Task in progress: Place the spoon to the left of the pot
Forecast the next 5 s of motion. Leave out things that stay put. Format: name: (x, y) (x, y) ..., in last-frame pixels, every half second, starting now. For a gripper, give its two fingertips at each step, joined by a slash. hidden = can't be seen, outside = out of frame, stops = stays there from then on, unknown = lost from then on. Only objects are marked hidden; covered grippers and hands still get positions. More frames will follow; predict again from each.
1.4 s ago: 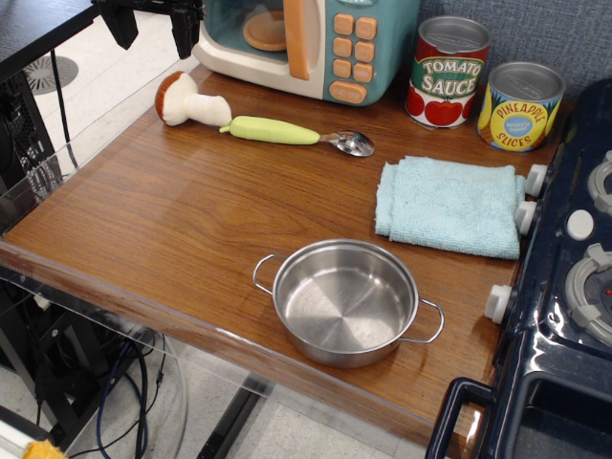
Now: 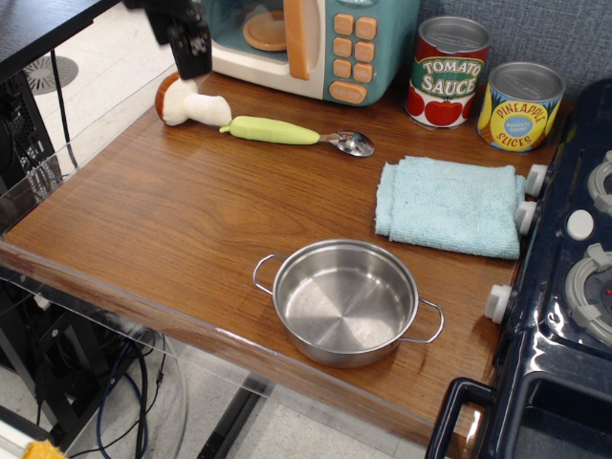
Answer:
spoon with green handle: (295, 135) (295, 135) (295, 135) (295, 133) (289, 133) (283, 143) (274, 130) (248, 100) (184, 123) (137, 172) (129, 213)
black robot gripper: (196, 77)/(164, 42) (208, 94)/(215, 53) (222, 118)/(245, 82) (239, 142)/(265, 111) (248, 149)/(272, 121) (256, 152)/(271, 133) (244, 139)/(259, 121) (214, 110)/(231, 92) (147, 134)/(170, 115) (103, 183)/(128, 164) (97, 222)/(121, 202)

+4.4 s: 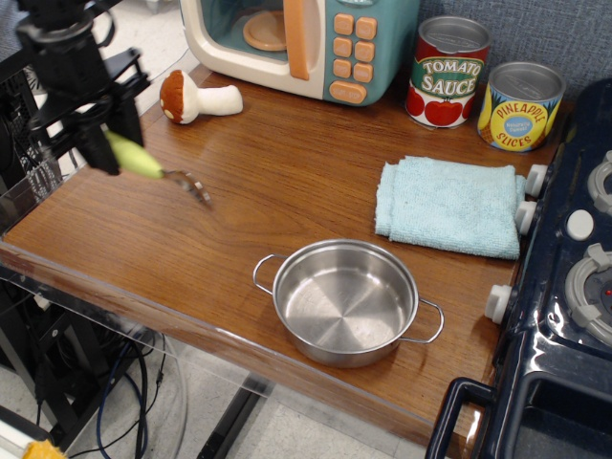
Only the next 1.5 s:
spoon with green handle: (141, 161) (127, 209) (138, 230) (156, 220)
black robot gripper: (107, 173)/(132, 154) (95, 217)/(118, 198) (108, 242)/(130, 221) (103, 243)/(142, 203)

